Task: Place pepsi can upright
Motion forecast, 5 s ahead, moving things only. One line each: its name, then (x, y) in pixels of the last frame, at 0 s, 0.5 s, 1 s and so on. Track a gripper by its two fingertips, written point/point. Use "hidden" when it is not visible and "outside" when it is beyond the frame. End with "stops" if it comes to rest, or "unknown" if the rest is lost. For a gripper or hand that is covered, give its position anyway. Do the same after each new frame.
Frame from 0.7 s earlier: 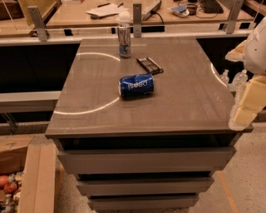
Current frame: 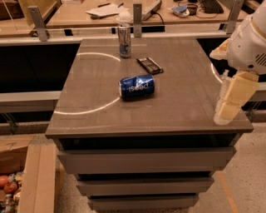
blue pepsi can: (136, 87) (136, 87) (136, 87) (136, 87) (136, 87) (136, 87) (136, 87) (139, 88) (146, 89) (153, 84) (157, 81)
robot gripper: (221, 121)/(211, 55) (192, 108)/(185, 52) (171, 99)/(165, 49) (153, 101)/(144, 54) (142, 102)/(132, 59) (137, 104)/(127, 64) (136, 106)/(126, 68) (135, 105)/(129, 79) (142, 103)/(138, 82) (147, 96)/(145, 74) (148, 92)/(149, 68)

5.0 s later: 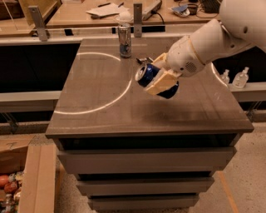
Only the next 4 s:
blue pepsi can: (157, 81) (164, 76) (164, 76) (162, 78) (159, 80) (159, 82) (160, 85) (162, 86) (165, 87)
robot gripper: (148, 92)/(149, 68) (153, 84)/(157, 63) (153, 82)/(158, 63) (151, 83)/(155, 66) (149, 84)/(153, 69) (148, 86)/(153, 71) (150, 88)/(155, 73) (157, 94)/(161, 72) (174, 104)/(177, 67)

